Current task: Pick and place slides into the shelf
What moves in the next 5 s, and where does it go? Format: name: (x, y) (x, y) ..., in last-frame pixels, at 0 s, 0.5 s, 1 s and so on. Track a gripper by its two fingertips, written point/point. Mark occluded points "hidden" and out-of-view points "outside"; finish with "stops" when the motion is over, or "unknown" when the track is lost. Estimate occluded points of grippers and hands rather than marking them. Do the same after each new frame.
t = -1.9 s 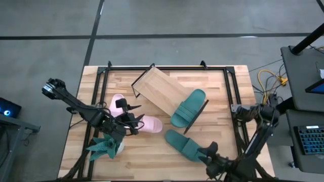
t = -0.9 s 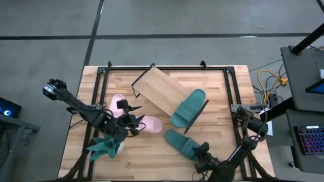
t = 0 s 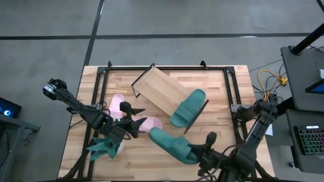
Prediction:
green slide: (175, 146) (172, 141) (169, 133) (168, 130) (167, 128) (164, 130) (157, 139) (147, 154) (139, 162) (141, 163) (145, 163)
robot's left gripper: (145, 110)/(147, 117) (149, 124)/(148, 131) (153, 126)/(152, 133) (155, 120)/(155, 126) (156, 120)/(156, 121) (152, 123)/(152, 124) (147, 127)/(147, 128) (144, 138)/(144, 138) (140, 146)/(140, 147) (142, 147)/(142, 147) (144, 147)/(145, 148)
robot's right gripper: (188, 146)/(188, 145) (185, 141)/(185, 140) (181, 134)/(181, 134) (179, 130)/(179, 130) (178, 131)/(178, 131) (183, 136)/(184, 135) (183, 150)/(183, 145) (179, 162)/(177, 159) (169, 154)/(167, 152) (163, 150)/(159, 147) (158, 148)/(154, 144)

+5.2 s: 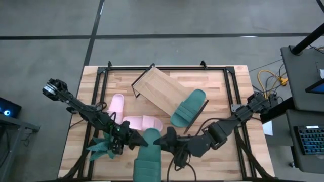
green slide: (148, 161) (146, 157) (147, 140) (159, 125) (168, 115) (168, 113) (167, 112) (167, 111) (165, 108) (163, 102) (165, 98)
robot's left gripper: (147, 145)/(147, 146) (147, 144)/(148, 145) (143, 116)/(146, 125) (141, 116)/(144, 124) (137, 114)/(141, 121) (144, 118)/(146, 126) (152, 111)/(154, 119) (153, 109)/(155, 115) (155, 110)/(155, 110) (154, 108)/(154, 108) (155, 104)/(155, 104)
robot's right gripper: (158, 148)/(154, 143) (156, 145)/(156, 144) (162, 127)/(161, 126) (173, 114)/(173, 113) (184, 110)/(183, 109) (183, 105)/(183, 104) (181, 106)/(181, 105) (180, 106)/(180, 105) (180, 106)/(179, 105) (182, 106)/(182, 101) (184, 105)/(185, 98)

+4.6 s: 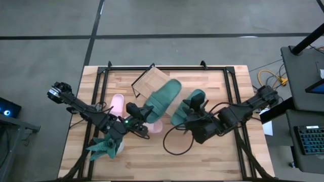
green slide: (162, 101) (166, 98) (170, 94) (173, 96) (177, 97) stops
robot's left gripper: (153, 106)/(153, 106) (157, 103)/(157, 103) (164, 100)/(164, 100) (168, 101)/(168, 101) (172, 103)/(172, 103) (174, 103)/(174, 103) (174, 105)/(174, 105) (173, 104)/(173, 107) (168, 107)/(168, 112) (152, 113)/(154, 118) (148, 119)/(149, 126)
robot's right gripper: (183, 107)/(183, 100) (184, 105)/(186, 98) (188, 101)/(190, 94) (189, 101)/(191, 93) (189, 101)/(191, 93) (189, 101)/(191, 93) (189, 101)/(191, 93) (189, 101)/(191, 93) (189, 101)/(191, 93) (188, 102)/(191, 95) (188, 104)/(191, 96)

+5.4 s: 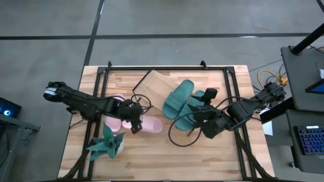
pink slide: (143, 124) (144, 124) (144, 125) (145, 125) (147, 125) (149, 125) (150, 125) (147, 116) (144, 103) (145, 99) (146, 101)
robot's left gripper: (140, 116)/(142, 122) (138, 120)/(141, 124) (142, 121)/(145, 126) (146, 123)/(148, 128) (149, 125)/(151, 129) (150, 124)/(153, 128) (153, 126)/(153, 126) (144, 126)/(144, 126) (143, 112)/(143, 112) (145, 105)/(145, 105) (145, 109)/(145, 109)
robot's right gripper: (188, 104)/(191, 96) (188, 104)/(191, 96) (188, 103)/(191, 96) (188, 104)/(191, 96) (188, 104)/(191, 96) (188, 104)/(191, 97) (188, 104)/(191, 97) (187, 103)/(190, 96) (169, 110)/(171, 103) (164, 110)/(165, 103) (160, 112)/(157, 110)

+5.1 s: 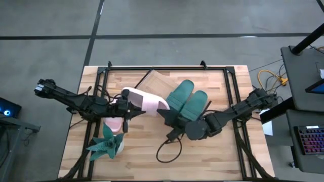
pink slide: (146, 102) (147, 104) (148, 104) (151, 103) (160, 107) (168, 110) (173, 114) (171, 117) (170, 113) (171, 114) (170, 110)
robot's left gripper: (145, 110)/(145, 110) (146, 112)/(146, 112) (146, 112)/(146, 112) (152, 114)/(152, 114) (149, 109)/(149, 113) (138, 107)/(139, 114) (138, 112)/(139, 117) (139, 113)/(140, 118) (139, 109)/(141, 113) (144, 112)/(145, 117) (147, 113)/(147, 114)
robot's right gripper: (160, 111)/(157, 109) (157, 114)/(154, 114) (159, 110)/(155, 109) (157, 111)/(154, 110) (158, 109)/(158, 109) (174, 102)/(174, 102) (184, 108)/(184, 108) (180, 111)/(180, 111) (181, 107)/(181, 107) stops

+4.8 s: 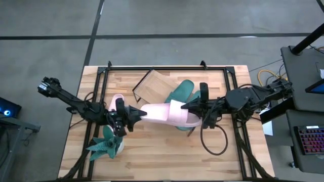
pink slide: (172, 114) (168, 104) (161, 86) (157, 82) (152, 78) (152, 83) (152, 84) stops
robot's left gripper: (147, 113)/(147, 114) (145, 105)/(146, 106) (142, 96)/(142, 97) (146, 96)/(146, 97) (142, 90)/(143, 90) (143, 94)/(143, 95) (143, 95)/(144, 96) (145, 95)/(146, 100) (141, 98)/(142, 106) (123, 103)/(124, 112) (117, 108)/(118, 116)
robot's right gripper: (181, 108)/(181, 108) (183, 94)/(184, 91) (191, 81)/(193, 77) (191, 81)/(193, 76) (191, 80)/(193, 76) (190, 77)/(193, 72) stops

